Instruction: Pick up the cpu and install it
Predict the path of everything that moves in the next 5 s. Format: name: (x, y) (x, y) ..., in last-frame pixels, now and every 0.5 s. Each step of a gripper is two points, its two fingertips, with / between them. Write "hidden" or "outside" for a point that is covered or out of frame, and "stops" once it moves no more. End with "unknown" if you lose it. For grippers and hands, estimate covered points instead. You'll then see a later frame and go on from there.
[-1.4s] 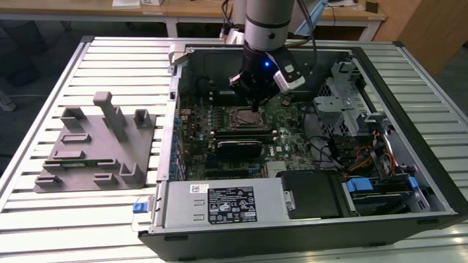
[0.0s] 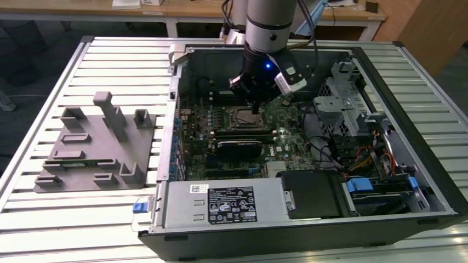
gripper: (254, 115)/(254, 115) (254, 117)/(253, 117) (254, 118)/(253, 118) (252, 120)/(252, 120) (250, 121)/(249, 121) (247, 124)/(247, 124) (244, 125)/(243, 125) (243, 127)/(242, 127) (240, 129)/(240, 129) (238, 131)/(238, 131) (238, 133)/(238, 133)

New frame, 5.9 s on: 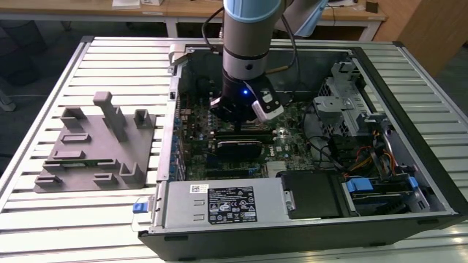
gripper: (236, 133)/(236, 133) (236, 134)/(236, 134) (235, 135)/(235, 135) (234, 134)/(234, 134) (233, 133)/(232, 133) (231, 132)/(231, 132) (231, 131)/(230, 131) (231, 130)/(231, 130) (231, 128)/(231, 128) stops

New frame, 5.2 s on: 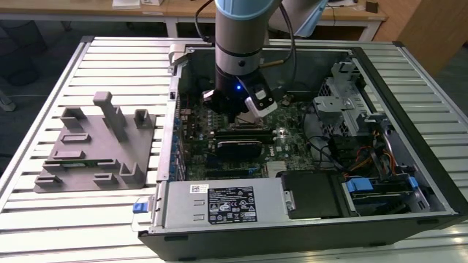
gripper: (231, 124)/(231, 124) (232, 122)/(232, 122) (236, 122)/(236, 122) (238, 121)/(238, 121) (240, 119)/(239, 119) (241, 119)/(241, 119) (242, 121)/(242, 121) (242, 123)/(242, 123) (241, 126)/(241, 126) (238, 129)/(238, 129) (236, 130)/(236, 130)

